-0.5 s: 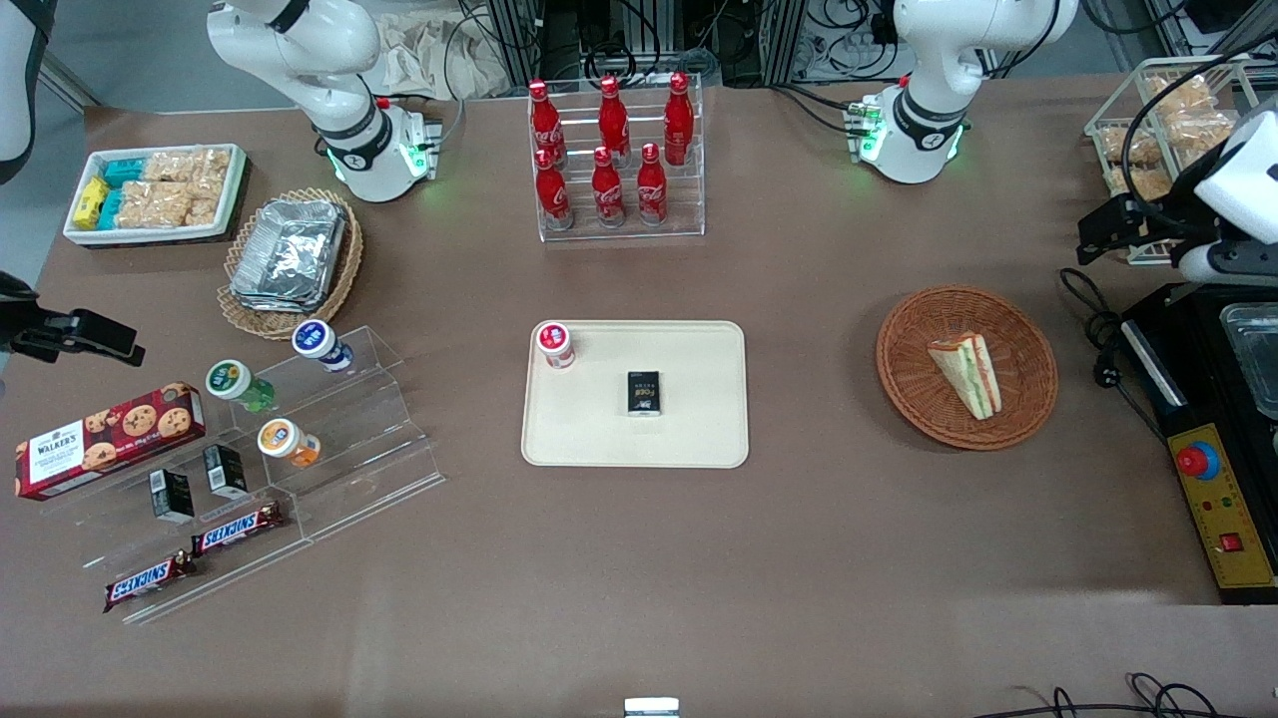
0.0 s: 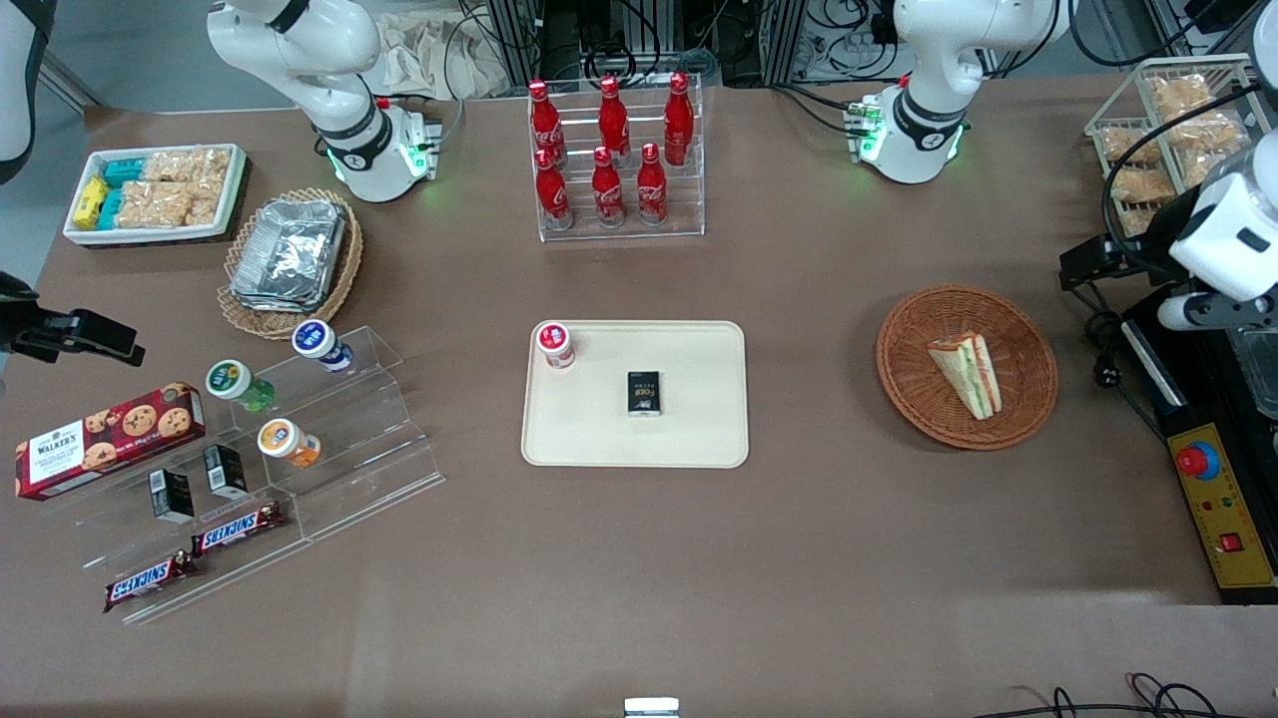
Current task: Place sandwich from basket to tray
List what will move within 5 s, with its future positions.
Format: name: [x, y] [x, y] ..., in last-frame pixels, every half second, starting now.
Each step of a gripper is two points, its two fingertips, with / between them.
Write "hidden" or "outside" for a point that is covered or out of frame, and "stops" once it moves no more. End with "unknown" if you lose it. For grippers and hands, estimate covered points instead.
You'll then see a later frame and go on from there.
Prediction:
wrapped triangular sandwich: [968, 373] [968, 373] [968, 373] [968, 373] [968, 373] [970, 365] [964, 360] [952, 359] [860, 369] [776, 358] [741, 354]
gripper: [1062, 284]/[1141, 279] [1029, 333]/[1079, 303] [990, 358]/[1028, 326] [969, 372]/[1005, 341] [958, 375]/[994, 346] [965, 368]/[981, 355] [988, 350]/[988, 350] [966, 346]/[966, 346] [866, 359]/[866, 359] [785, 333]/[785, 333] [760, 321]/[760, 321]

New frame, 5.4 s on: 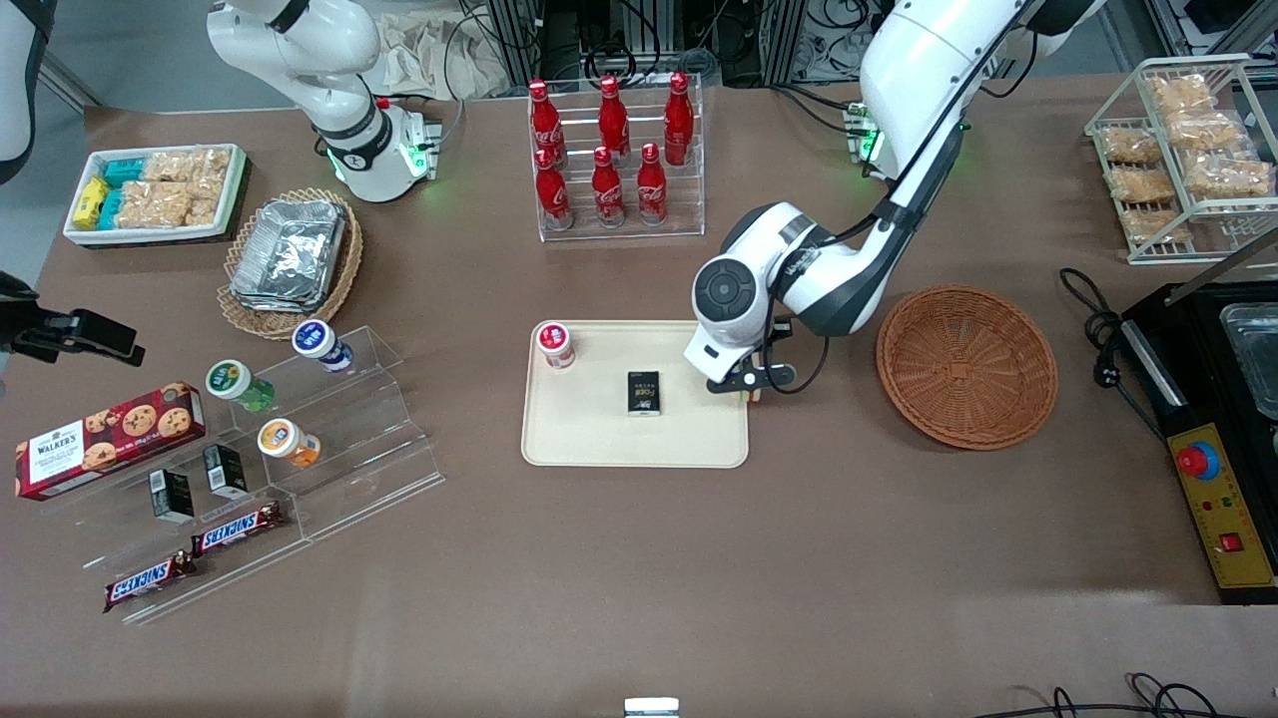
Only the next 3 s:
gripper: [755, 344]/[755, 344] [752, 363]/[752, 363] [738, 370]/[766, 367] [722, 378]/[777, 371] [747, 399]/[807, 373] [919, 391]/[974, 346] [1030, 304]/[1102, 286]

